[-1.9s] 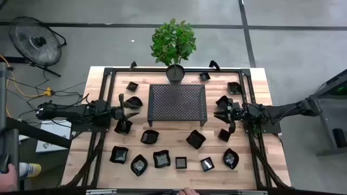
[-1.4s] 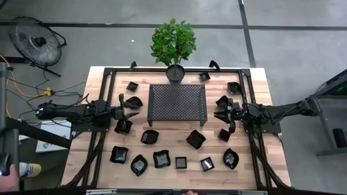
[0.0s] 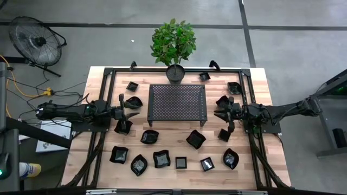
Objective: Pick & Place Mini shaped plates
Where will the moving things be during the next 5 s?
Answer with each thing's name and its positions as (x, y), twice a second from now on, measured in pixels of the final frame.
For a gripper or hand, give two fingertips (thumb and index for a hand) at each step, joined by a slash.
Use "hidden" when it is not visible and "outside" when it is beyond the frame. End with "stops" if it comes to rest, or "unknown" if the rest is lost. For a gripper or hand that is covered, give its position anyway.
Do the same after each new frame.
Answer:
hand on the left: outside outside outside outside (247, 194)/(263, 191) (230, 192)/(244, 186) (222, 183)/(235, 177) (217, 180)/(229, 174) (217, 178)/(228, 172) stops
hand on the right: outside outside outside outside outside outside (239, 184)/(243, 178) (232, 177)/(240, 174) stops
robot's right gripper: (214, 114)/(214, 112) (214, 107)/(215, 105) (233, 81)/(234, 80) (230, 71)/(232, 70) (217, 73)/(219, 73) (208, 76)/(209, 75) (209, 80)/(209, 76) (209, 82)/(207, 77) (208, 83)/(206, 79) stops

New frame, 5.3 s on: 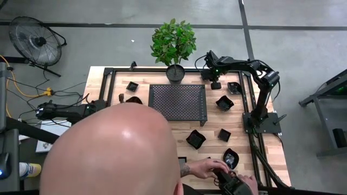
small black square dish: (206, 76) (207, 74) (208, 71) (204, 78) (201, 85) (198, 91) (199, 93) (198, 94) (196, 93) stops
hand on the left: (216, 177)/(228, 172) (218, 182)/(230, 176) (221, 191)/(233, 184) outside outside outside outside outside outside outside outside
hand on the right: (231, 175)/(239, 175) (233, 178)/(240, 178) (235, 184)/(241, 183) outside outside outside outside outside outside outside outside
robot's right gripper: (209, 79)/(209, 79) (210, 76)/(210, 76) (210, 74)/(210, 74) (209, 75)/(209, 75) (207, 86)/(207, 86) (202, 91)/(202, 91) (200, 91)/(200, 91) (200, 93)/(200, 93) (198, 97)/(198, 96) (199, 100)/(199, 96) (210, 105)/(211, 101)

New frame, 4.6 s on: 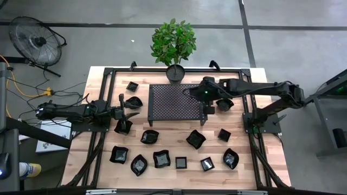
robot's right gripper: (200, 100)/(200, 95) (213, 108)/(214, 104) (226, 117)/(228, 113) (230, 131)/(232, 128) (226, 134)/(227, 131) (224, 134)/(225, 132) (225, 133)/(225, 133) (225, 131)/(225, 131) (225, 135)/(226, 131) stops

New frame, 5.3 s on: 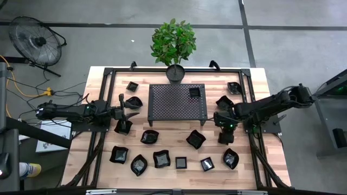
small black square dish: (223, 138) (222, 137) (217, 128) (207, 112) (198, 95) (196, 92) stops
robot's right gripper: (224, 135)/(224, 135) (224, 133)/(224, 133) (221, 126)/(221, 126) (210, 106)/(210, 106) (201, 92)/(201, 92) (197, 89)/(197, 89) stops

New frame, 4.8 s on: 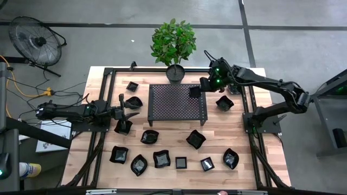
hand on the left: (219, 194)/(226, 193) (221, 194)/(228, 194) outside outside outside outside (237, 194)/(250, 193) (237, 192)/(244, 181) (236, 189)/(242, 178) stops
robot's right gripper: (199, 90)/(200, 91) (198, 88)/(199, 89) (202, 84)/(204, 84) (215, 90)/(217, 90) (229, 97)/(232, 96) (231, 101)/(233, 100) (227, 92)/(230, 92) (227, 89)/(230, 88) stops

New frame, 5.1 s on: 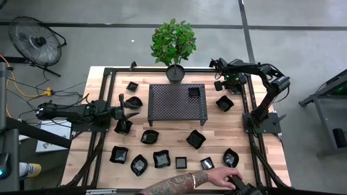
black wavy-edged dish: (235, 88) (233, 87) (231, 83) (230, 80) (231, 80) (221, 88) (200, 96) (181, 98) (177, 100) stops
robot's right gripper: (229, 89)/(230, 89) (228, 88)/(228, 88) (226, 84)/(226, 84) (226, 80)/(226, 80) (226, 80)/(226, 80) (223, 93)/(223, 93) (205, 103)/(205, 103) (185, 102)/(185, 102) (182, 105)/(182, 105) stops

